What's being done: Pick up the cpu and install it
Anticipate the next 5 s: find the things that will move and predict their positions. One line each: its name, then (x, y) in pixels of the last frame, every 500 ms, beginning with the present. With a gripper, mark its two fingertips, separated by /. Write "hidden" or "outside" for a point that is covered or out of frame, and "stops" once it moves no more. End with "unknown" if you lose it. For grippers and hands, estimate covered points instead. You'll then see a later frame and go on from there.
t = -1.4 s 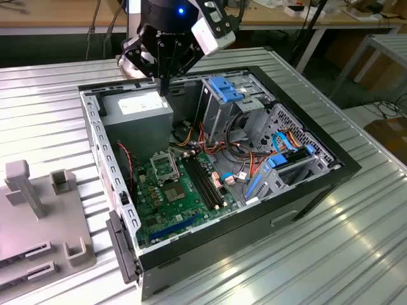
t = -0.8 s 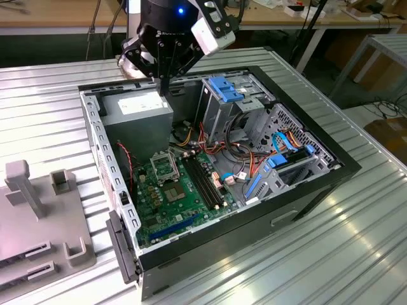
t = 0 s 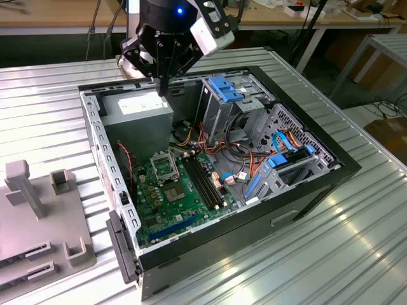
gripper: (161, 93)/(161, 93) (161, 93)/(161, 93) (160, 93)/(160, 93) (160, 93)/(159, 93) (159, 93)/(159, 93) (159, 93)/(158, 93) (158, 93)/(158, 93) (156, 94)/(156, 94) (154, 94)/(154, 94) (151, 94)/(151, 94) (149, 95)/(149, 95)

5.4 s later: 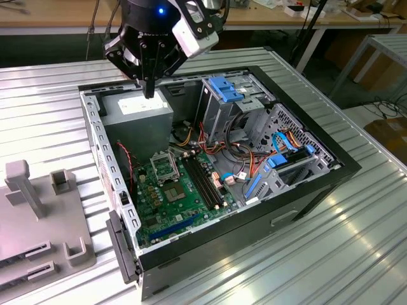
gripper: (148, 95)/(148, 95) (147, 95)/(146, 95) (146, 95)/(145, 95) (144, 96)/(143, 96) (142, 96)/(141, 96) (139, 97)/(139, 97) (138, 97)/(137, 97) (136, 97)/(136, 97) (135, 98)/(135, 98) (134, 98)/(133, 98) (132, 98)/(131, 98)

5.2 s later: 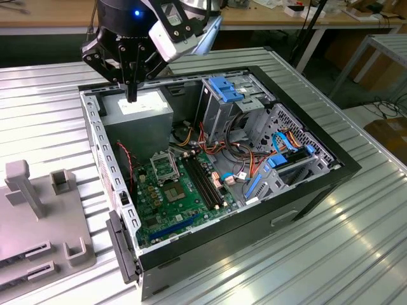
gripper: (131, 99)/(130, 99) (129, 99)/(128, 99) (128, 99)/(127, 99) (127, 99)/(127, 99) (126, 99)/(126, 99) (126, 100)/(125, 100) (124, 100)/(124, 100) (121, 100)/(121, 100) (119, 101)/(118, 101) (116, 101)/(116, 101) (113, 102)/(113, 102)

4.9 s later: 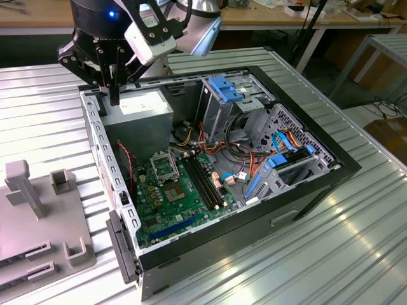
gripper: (114, 101)/(114, 102) (112, 102)/(112, 102) (110, 102)/(110, 102) (109, 102)/(108, 103) (107, 103)/(107, 103) (106, 103)/(105, 103) (105, 103)/(105, 103) (105, 103)/(104, 103) (103, 104)/(103, 104) (100, 104)/(100, 104) (98, 105)/(98, 105)

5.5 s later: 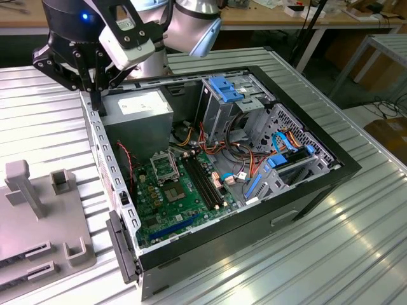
gripper: (96, 106)/(96, 106) (96, 107)/(96, 107) (96, 107)/(95, 107) (95, 107)/(94, 107) (93, 107)/(93, 107) (92, 107)/(92, 107) (90, 108)/(89, 108) (87, 108)/(87, 108) (85, 108)/(85, 109) (83, 109)/(83, 109) (80, 109)/(80, 109)

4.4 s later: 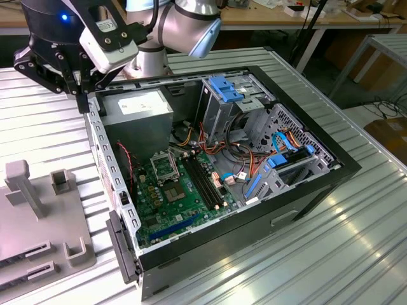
gripper: (84, 109)/(83, 109) (81, 109)/(80, 109) (79, 110)/(78, 110) (76, 110)/(76, 110) (74, 110)/(74, 110) (72, 111)/(72, 111) (69, 111)/(69, 111) (45, 117)/(45, 117) (42, 120)/(41, 120) (38, 122)/(38, 122) (34, 125)/(34, 125)

